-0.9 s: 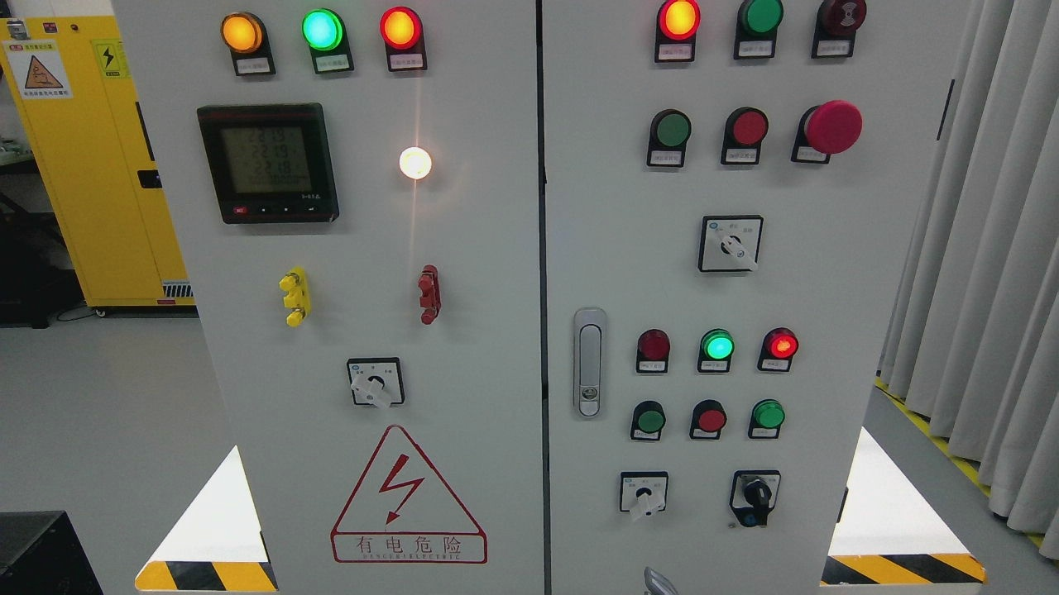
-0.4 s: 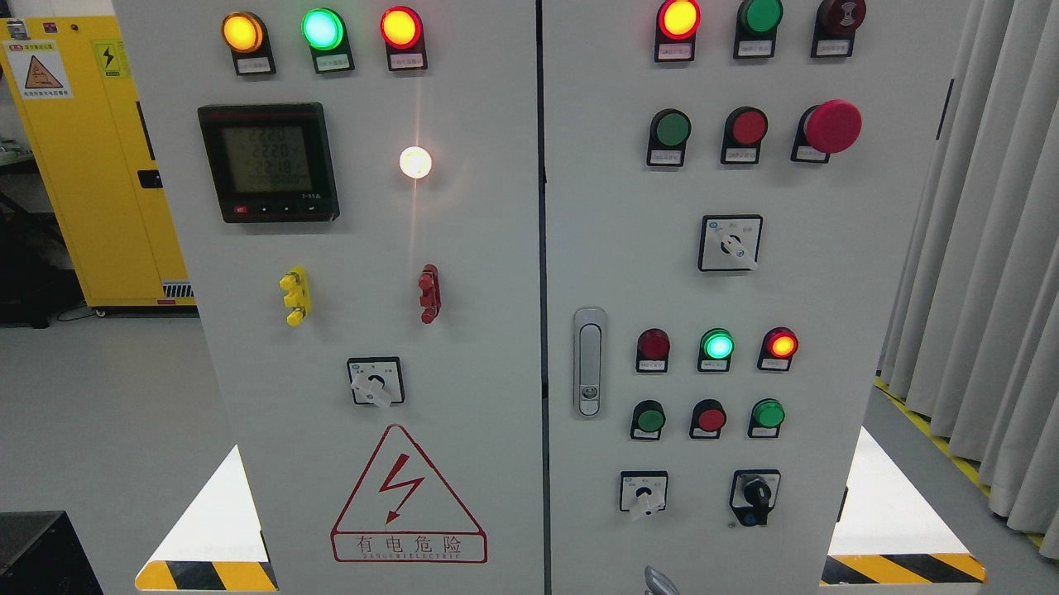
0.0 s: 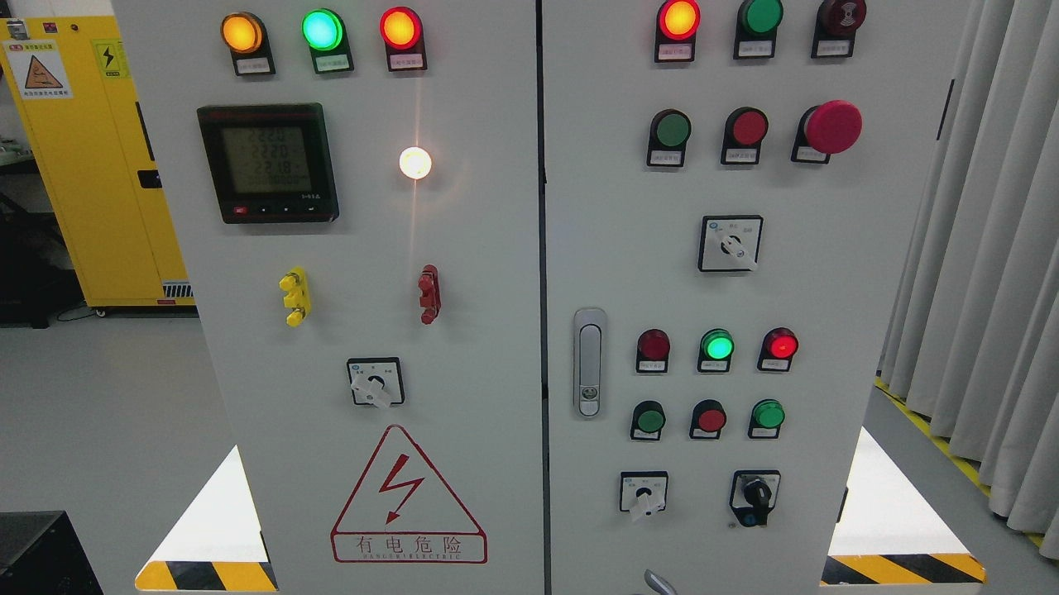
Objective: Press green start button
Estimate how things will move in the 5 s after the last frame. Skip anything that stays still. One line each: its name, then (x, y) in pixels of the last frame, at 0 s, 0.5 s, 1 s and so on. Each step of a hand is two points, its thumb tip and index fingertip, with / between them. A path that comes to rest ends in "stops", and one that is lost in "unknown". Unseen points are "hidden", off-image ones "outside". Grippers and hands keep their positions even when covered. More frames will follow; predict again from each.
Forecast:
robot hand: (645, 593)/(647, 574) (642, 593)/(660, 531) (670, 547)/(650, 474) (670, 502)/(644, 433) (670, 497)/(644, 430) (669, 492)/(645, 426) (668, 488)/(645, 423) (670, 486)/(648, 423) (672, 485)/(650, 423) (673, 486)/(659, 423) (683, 504)/(662, 430)

